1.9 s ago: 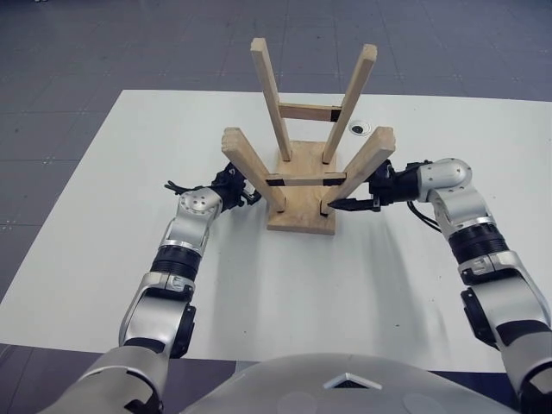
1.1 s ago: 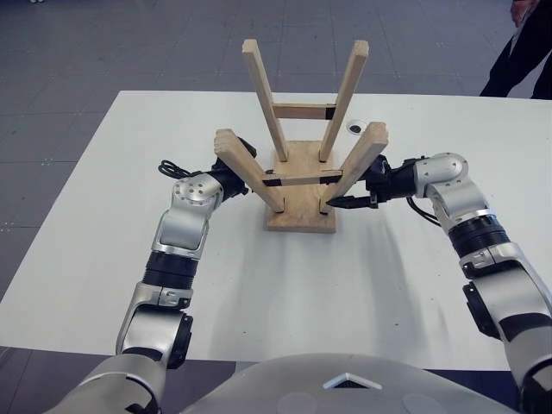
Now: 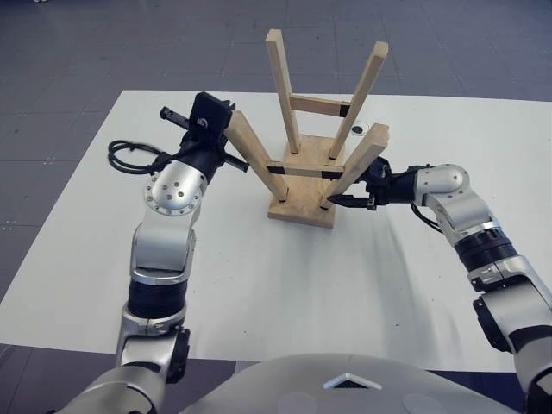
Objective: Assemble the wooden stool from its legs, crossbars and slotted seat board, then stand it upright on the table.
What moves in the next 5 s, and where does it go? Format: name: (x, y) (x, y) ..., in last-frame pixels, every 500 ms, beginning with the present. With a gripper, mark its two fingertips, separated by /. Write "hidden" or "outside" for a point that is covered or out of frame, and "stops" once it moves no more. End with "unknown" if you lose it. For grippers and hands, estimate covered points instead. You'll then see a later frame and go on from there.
left gripper: (219, 114)/(231, 122) (179, 62)/(194, 72) outside outside (338, 96)/(342, 103) (333, 125)/(336, 132) (324, 173)/(325, 180) (308, 209)/(309, 214) (263, 192)/(265, 196) (257, 179)/(260, 182) (263, 193)/(267, 198)
right gripper: (327, 198)/(336, 178) (329, 195)/(339, 174) (326, 194)/(336, 173) (326, 195)/(335, 174) (325, 195)/(335, 175) (325, 196)/(335, 175) (325, 196)/(335, 176) (326, 197)/(335, 176) (330, 197)/(340, 176) (348, 223)/(354, 200) (406, 155)/(439, 142)

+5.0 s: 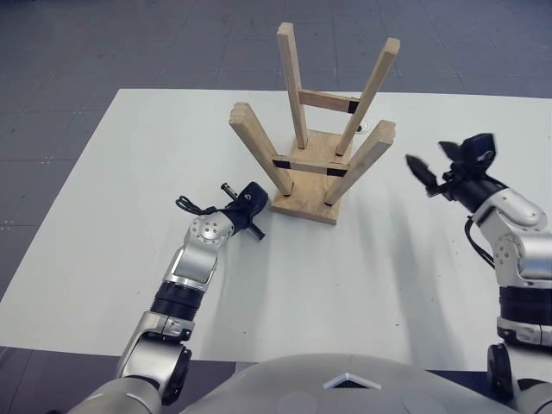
wooden stool: (314, 138) (330, 138) (331, 138) (333, 137) (349, 134) (349, 134) (345, 135) (323, 140) (305, 145) stops
left gripper: (263, 193)/(267, 198) (284, 190)/(288, 194) (280, 192)/(284, 196) (275, 194)/(279, 198) (265, 188)/(270, 192) (253, 161)/(258, 165) (281, 176)/(285, 180) (287, 207)/(291, 211) (279, 225)/(281, 229) (231, 181)/(235, 184) (222, 161)/(228, 164)
right gripper: (406, 155)/(439, 142) (429, 0)/(461, 0) outside outside (387, 26)/(414, 25) (420, 137)/(445, 133) (393, 166)/(413, 160) (403, 161)/(423, 154) (398, 177)/(415, 167) (339, 224)/(350, 207) (305, 213)/(320, 198)

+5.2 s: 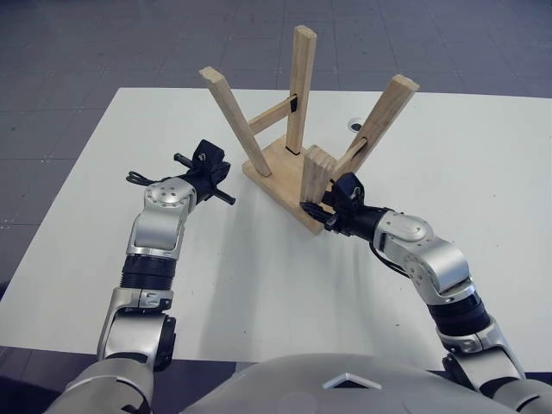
wooden stool: (305, 143) (326, 154) (323, 163) (319, 171) (317, 173) (315, 172) (317, 169) (323, 166) (323, 162) (323, 158) (323, 156)
left gripper: (225, 161)/(230, 165) (223, 197)/(226, 200) (235, 199)/(239, 213) (247, 201)/(251, 225) (262, 201)/(268, 229) (268, 205)/(272, 221) (267, 195)/(272, 203) (267, 170)/(273, 166) (244, 180)/(254, 181) (222, 190)/(234, 197) (227, 192)/(239, 216)
right gripper: (299, 204)/(316, 191) (353, 205)/(364, 190) (353, 214)/(363, 197) (353, 223)/(362, 205) (352, 224)/(361, 206) (350, 223)/(359, 206) (354, 209)/(363, 198) (367, 177)/(374, 179) (382, 189)/(390, 185) (397, 201)/(406, 191) (393, 211)/(403, 191)

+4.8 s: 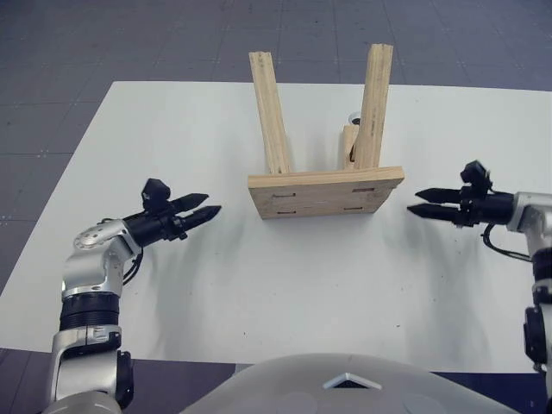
wooden stool: (323, 155) (323, 157) (323, 158) (325, 164) (324, 157) (322, 133) (320, 113) (322, 115) (324, 124) (326, 130) (326, 131)
left gripper: (209, 196)/(222, 206) (254, 187)/(265, 231) (260, 182)/(268, 216) (258, 193)/(261, 215) (254, 180)/(254, 187) (248, 132)/(248, 119) (242, 94)/(243, 64) outside (263, 31)/(292, 26) (222, 6)/(256, 5) (176, 109)/(209, 108)
right gripper: (406, 208)/(415, 194) (374, 215)/(386, 187) (369, 205)/(379, 189) (373, 214)/(384, 198) (380, 191)/(389, 183) (391, 120)/(395, 135) (399, 63)/(399, 97) outside (336, 39)/(366, 27) (374, 8)/(406, 6) (418, 127)/(450, 126)

